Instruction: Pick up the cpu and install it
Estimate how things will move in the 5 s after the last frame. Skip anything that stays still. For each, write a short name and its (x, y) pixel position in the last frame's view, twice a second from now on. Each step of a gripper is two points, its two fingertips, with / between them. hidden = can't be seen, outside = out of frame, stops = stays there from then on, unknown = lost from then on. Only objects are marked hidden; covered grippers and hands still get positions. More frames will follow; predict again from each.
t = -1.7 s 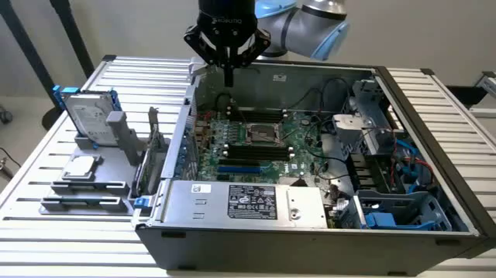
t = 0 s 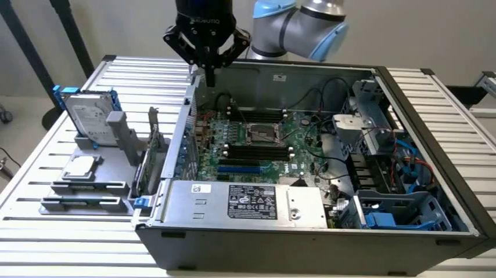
gripper: (212, 85)/(211, 85) (199, 85)/(199, 85) (186, 86)/(186, 86) (174, 88)/(174, 88) (162, 89)/(162, 89) (150, 90)/(150, 90) (138, 90)/(138, 90) (126, 90)/(125, 90) (113, 90)/(113, 90) (100, 91)/(99, 91) (87, 92)/(86, 92)

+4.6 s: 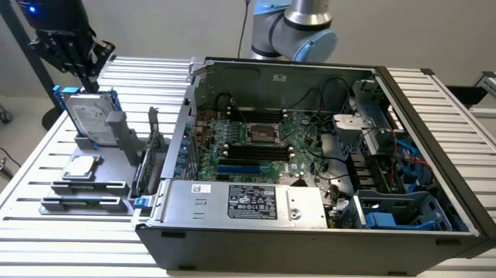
gripper: (97, 91)/(97, 91) (84, 92)/(84, 92) (71, 93)/(71, 93) (62, 94)/(62, 94) (58, 95)/(58, 95) (57, 95)/(57, 95) (57, 95)/(57, 95) (57, 95)/(57, 95) (62, 96)/(51, 95) (61, 103)/(40, 101) (65, 111)/(33, 108)

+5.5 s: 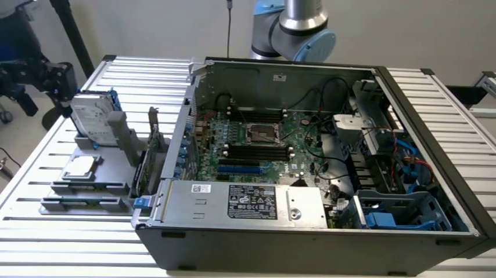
gripper: (67, 114)/(35, 113) (70, 118)/(38, 117) (71, 122)/(40, 121) (73, 127)/(42, 126) (75, 131)/(44, 130) (76, 135)/(46, 134) (78, 138)/(48, 138) (79, 143)/(49, 143) (81, 147)/(51, 147) (84, 150)/(55, 150) (87, 153)/(58, 153)

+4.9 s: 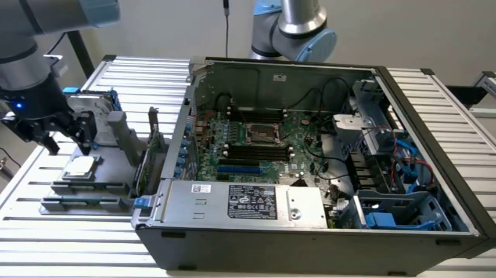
gripper: (87, 152)/(57, 152) (89, 155)/(60, 155) (90, 158)/(62, 158) (92, 161)/(64, 161) (94, 163)/(66, 163) (95, 163)/(68, 164) (95, 163)/(68, 164) (95, 164)/(68, 164) (95, 167)/(68, 166) stops

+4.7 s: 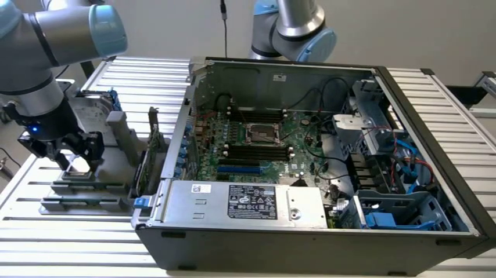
silver CPU chip: (80, 166) (80, 166) (80, 166) (80, 166) (80, 166) (80, 166) (80, 165) (80, 165) (79, 162) (75, 156) (70, 149)
gripper: (95, 168)/(68, 168) (95, 168)/(68, 168) (95, 168)/(68, 168) (95, 168)/(68, 168) (95, 168)/(69, 168) (94, 169)/(71, 168) (93, 169)/(72, 168) (93, 168)/(71, 168) (91, 166)/(69, 165) (88, 161)/(66, 160) (84, 154)/(61, 153)

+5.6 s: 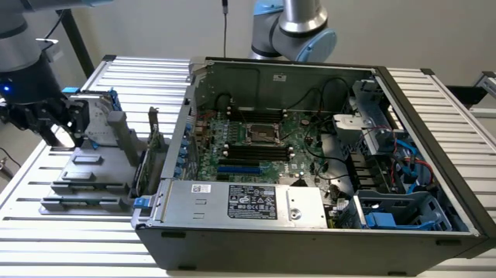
silver CPU chip: (65, 141) (63, 132) (62, 124) (65, 116) (73, 106) (83, 98) (95, 94) (109, 93) (123, 94) (138, 94) (150, 93)
gripper: (80, 145)/(56, 144) (78, 137)/(53, 136) (77, 128)/(51, 127) (81, 120)/(54, 119) (89, 110)/(61, 109) (98, 102)/(70, 101) (110, 98)/(81, 96) (123, 97)/(95, 96) (138, 97)/(109, 96) (152, 97)/(124, 95) (166, 96)/(138, 95)

